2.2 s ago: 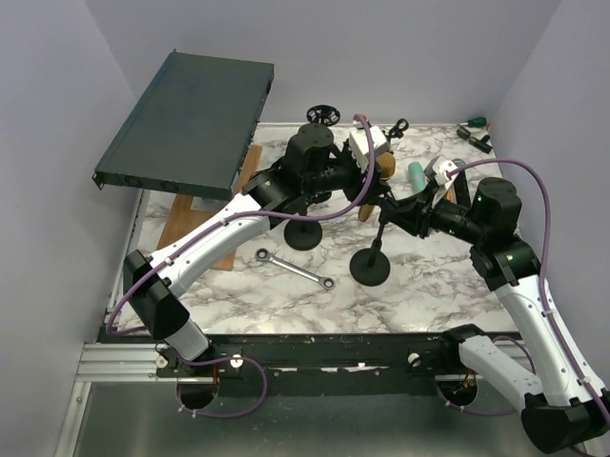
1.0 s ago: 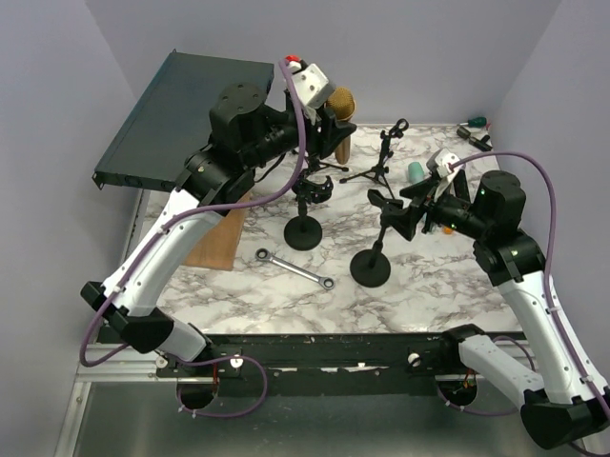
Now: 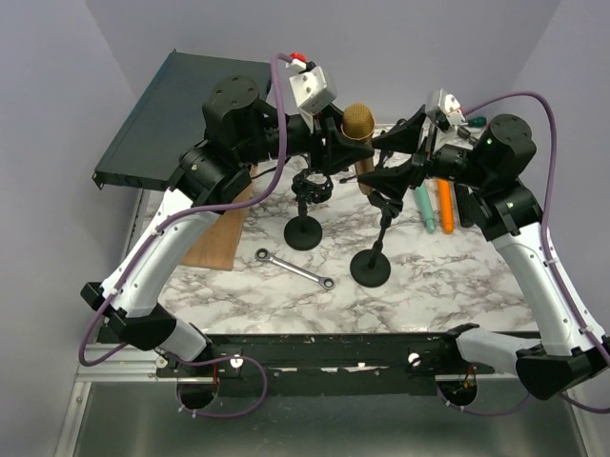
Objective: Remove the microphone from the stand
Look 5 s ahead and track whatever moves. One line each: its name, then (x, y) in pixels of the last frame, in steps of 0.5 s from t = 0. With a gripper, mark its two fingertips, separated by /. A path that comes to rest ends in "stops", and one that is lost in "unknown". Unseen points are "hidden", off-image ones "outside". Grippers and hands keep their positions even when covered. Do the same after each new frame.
gold microphone: (361, 148) (364, 150) (430, 121) (478, 124) (481, 156) (484, 189) (485, 195) stops
robot's left gripper: (366, 129)/(373, 147) (372, 133)/(378, 149) (328, 116)/(346, 160) (291, 164)/(312, 205) (285, 185)/(304, 226) (281, 187)/(300, 228) (280, 193)/(300, 233) (292, 204)/(309, 241) (325, 207)/(337, 240) (325, 201)/(338, 236) (318, 201)/(331, 236)
robot's right gripper: (358, 175)/(367, 142) (351, 165)/(355, 150) (394, 118)/(408, 107) (492, 139)/(508, 138) (477, 185)/(489, 185) (476, 193)/(488, 192) (477, 200)/(488, 199) (471, 200)/(493, 200) (471, 177)/(504, 177) (437, 198)/(463, 183) (381, 241)/(389, 214)

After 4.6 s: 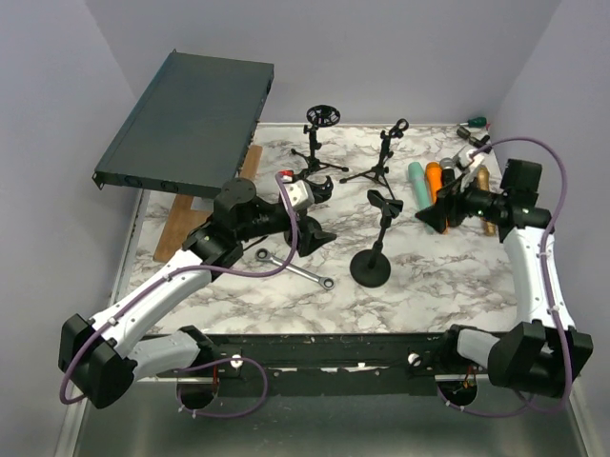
black round-base stand with clip: (376, 240) (376, 237) (377, 216) (381, 196) (384, 195) (380, 195) (377, 190) (376, 181) (377, 180) (374, 186) (376, 178)
robot's left gripper: (324, 200)/(337, 235) (317, 201)/(330, 236) (323, 206)/(336, 238) (357, 200)/(365, 234) (377, 217)/(382, 242) (388, 233)/(389, 237) (376, 227)/(377, 231) (376, 218)/(378, 222) (378, 222)/(379, 226) (375, 237)/(375, 241) (377, 218)/(379, 222)
robot's right gripper: (417, 213)/(437, 192) (374, 239)/(380, 215) (370, 212)/(372, 205) (376, 176)/(377, 169) (379, 172)/(379, 165) (380, 169)/(380, 162) (379, 189)/(387, 170) (372, 196)/(377, 185) (369, 199)/(370, 193) (367, 210)/(365, 187) (369, 184)/(379, 165)

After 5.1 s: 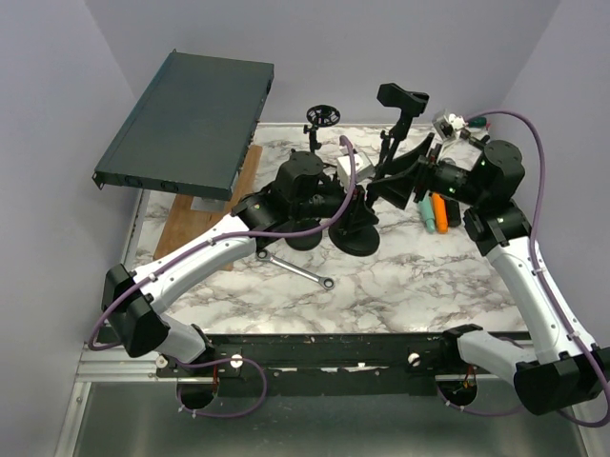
black round-base stand with clip: (376, 176) (376, 179) (372, 196) (368, 202) (367, 199) (367, 199) (377, 209) (383, 205) (383, 206) (382, 209) (382, 212)
robot's left gripper: (377, 215)/(379, 219) (376, 216)/(378, 220) (374, 241)/(373, 245) (375, 213)/(376, 217) (371, 211)/(374, 215) (371, 211)/(373, 215) (367, 196)/(383, 224) (359, 190)/(375, 223) (353, 191)/(370, 224) (350, 192)/(367, 226) (347, 194)/(364, 228)
robot's right gripper: (368, 183)/(379, 167) (367, 190)/(370, 184) (371, 212)/(368, 188) (368, 188)/(376, 164) (367, 184)/(374, 169) (369, 178)/(372, 171) (381, 177)/(387, 171) (388, 173)/(395, 167) (382, 179)/(390, 174) (380, 192)/(387, 187) (375, 205)/(387, 197)

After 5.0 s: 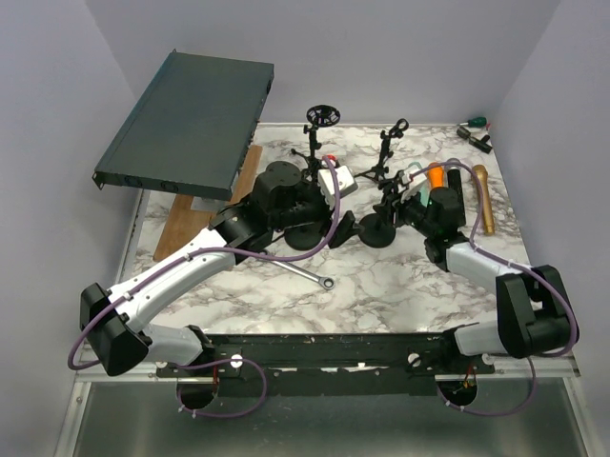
robot's left gripper: (347, 194)/(364, 228) (345, 193)/(362, 227) (344, 191)/(360, 225) (333, 188)/(352, 222) (296, 165)/(322, 195) (265, 157)/(297, 184) (222, 168)/(259, 189) (197, 199)/(236, 214) (192, 215)/(231, 226) (195, 225)/(232, 237) (197, 226)/(234, 238)
robot's right gripper: (375, 205)/(387, 197) (375, 210)/(382, 206) (369, 207)/(376, 203) (367, 209)/(392, 195) (378, 212)/(406, 196) (383, 207)/(414, 195) (396, 209)/(429, 200) (406, 213)/(442, 204) (426, 217)/(465, 211) (438, 219)/(479, 215) (443, 221)/(485, 217)

